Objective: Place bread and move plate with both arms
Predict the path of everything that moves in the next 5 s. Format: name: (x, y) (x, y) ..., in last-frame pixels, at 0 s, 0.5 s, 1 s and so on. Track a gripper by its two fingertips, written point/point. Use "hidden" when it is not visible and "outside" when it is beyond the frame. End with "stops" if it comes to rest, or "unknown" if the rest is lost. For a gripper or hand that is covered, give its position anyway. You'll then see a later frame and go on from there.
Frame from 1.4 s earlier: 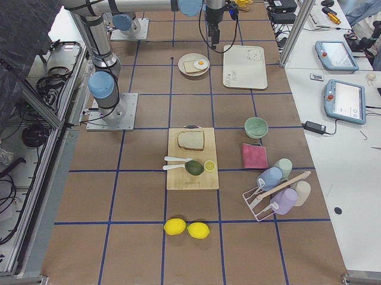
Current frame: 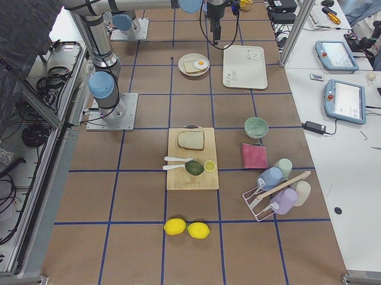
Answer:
robot's right gripper: (213, 33)/(215, 45) (213, 35)/(216, 47) (213, 36)/(215, 47) (213, 36)/(215, 48) (209, 58)/(210, 70) (206, 96)/(207, 109) (197, 120)/(199, 131) (191, 126)/(193, 135) (189, 130)/(190, 136) (188, 133)/(189, 137) (189, 135)/(189, 136)

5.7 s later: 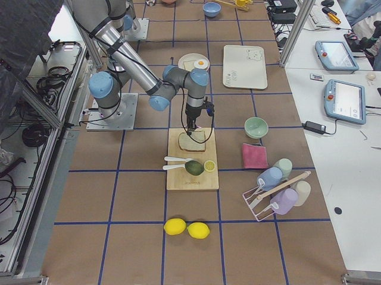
plain bread slice: (192, 141) (201, 117) (210, 93) (209, 74) (204, 58) (200, 58) (197, 59) (195, 61) stops
robot's right gripper: (189, 134)/(189, 135) (195, 126)/(195, 127) (209, 92)/(209, 92) (206, 58)/(206, 58) (201, 51)/(201, 52) (198, 54)/(198, 54) (193, 55)/(193, 56) (190, 58)/(190, 59) (192, 53)/(193, 56) (204, 49)/(207, 57) (208, 42)/(211, 52)

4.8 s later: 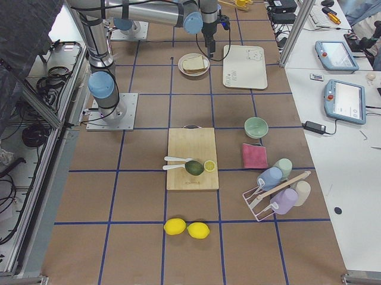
plain bread slice: (193, 64) (193, 64) (193, 64) (193, 64) (193, 64) (193, 64) (194, 64) (203, 60) (212, 53) (226, 56) (239, 59)
round cream plate: (193, 65) (193, 65) (193, 65) (193, 65) (193, 65) (193, 65) (195, 65) (203, 61) (212, 53) (226, 56) (239, 59)
bread slice with fried egg: (195, 66) (195, 66) (195, 66) (195, 66) (195, 66) (195, 66) (195, 66) (204, 63) (212, 56) (226, 58) (239, 61)
robot's left gripper: outside outside/(198, 4) (201, 12)/(201, 20) (199, 34)/(199, 42) (196, 46)/(196, 53) (194, 52)/(194, 57) (194, 56)/(194, 57) (201, 51)/(201, 52) (210, 42)/(210, 43) (228, 42)/(228, 42) (241, 49)/(241, 49)
robot's right gripper: (207, 48)/(211, 57) (210, 35)/(213, 46) stops

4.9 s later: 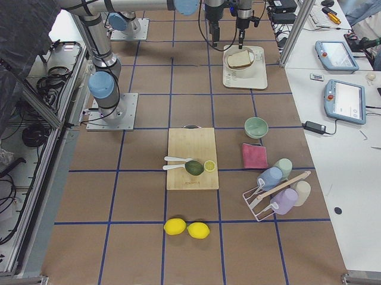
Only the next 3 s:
robot's left gripper: (240, 48)/(240, 48) (242, 52)/(241, 53) (241, 41)/(240, 46) (230, 15)/(230, 21) outside/(215, 0) outside outside

